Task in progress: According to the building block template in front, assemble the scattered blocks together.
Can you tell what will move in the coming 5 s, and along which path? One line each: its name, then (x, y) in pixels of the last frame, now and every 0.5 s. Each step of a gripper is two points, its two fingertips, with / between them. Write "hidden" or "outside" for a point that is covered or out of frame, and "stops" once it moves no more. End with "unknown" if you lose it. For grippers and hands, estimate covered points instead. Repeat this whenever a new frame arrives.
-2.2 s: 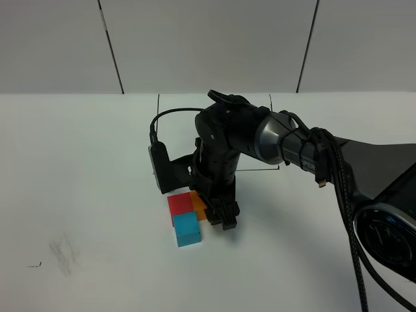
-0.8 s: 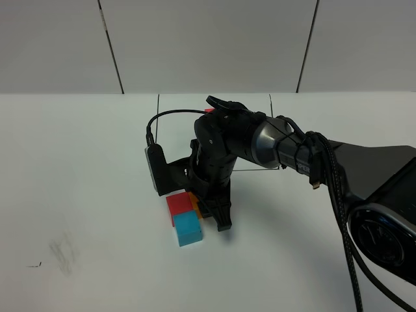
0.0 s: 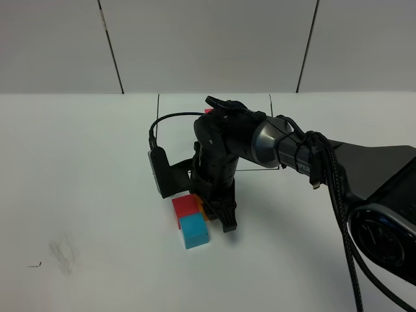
orange cube: (208, 205) (201, 184) (208, 185) (216, 181) (224, 178) (218, 187) (203, 195) (206, 192) (219, 191) (219, 200) (220, 197)
red cube: (187, 211) (178, 187) (185, 188) (193, 184) (200, 180) (193, 189) (177, 197) (181, 194) (195, 192) (195, 201) (197, 197)
blue cube: (194, 231) (182, 208) (188, 209) (195, 205) (202, 201) (195, 211) (181, 221) (184, 217) (196, 214) (196, 223) (197, 219)
black robot gripper: (214, 216)/(209, 198) (206, 195)/(203, 176) (213, 197)/(211, 178) (221, 193)/(218, 174) (228, 190)/(226, 171) (223, 199)/(220, 179) (208, 208)/(205, 187) (210, 205)/(208, 184) (223, 203)/(221, 183) (223, 212)/(222, 193) (224, 209)/(223, 190)

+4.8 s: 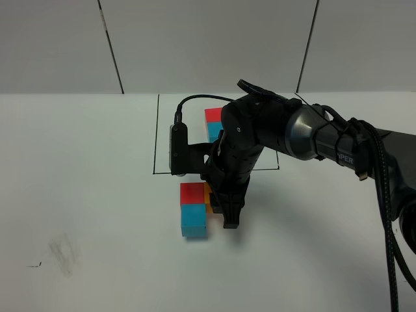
orange cube: (216, 198) (227, 195) (227, 202) (223, 204) (222, 207) stops
red cube: (192, 198) (205, 195) (204, 203) (200, 205) (200, 208) stops
blue cube: (194, 220) (205, 217) (205, 223) (201, 226) (201, 228) stops
black robot gripper: (220, 210)/(219, 191) (231, 208)/(231, 189) (231, 214)/(230, 196) (227, 217)/(226, 198) (227, 220)/(226, 201) (227, 220)/(226, 201) (227, 226)/(226, 198) (227, 232)/(226, 196) (233, 237)/(232, 194) (256, 231)/(253, 188) (293, 196)/(289, 157)

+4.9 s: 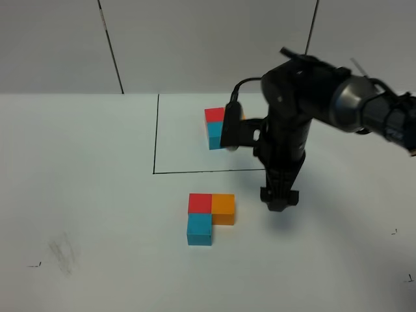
black robot gripper: (276, 209)/(272, 168) (380, 134)/(373, 106) outside outside outside outside outside outside outside outside outside

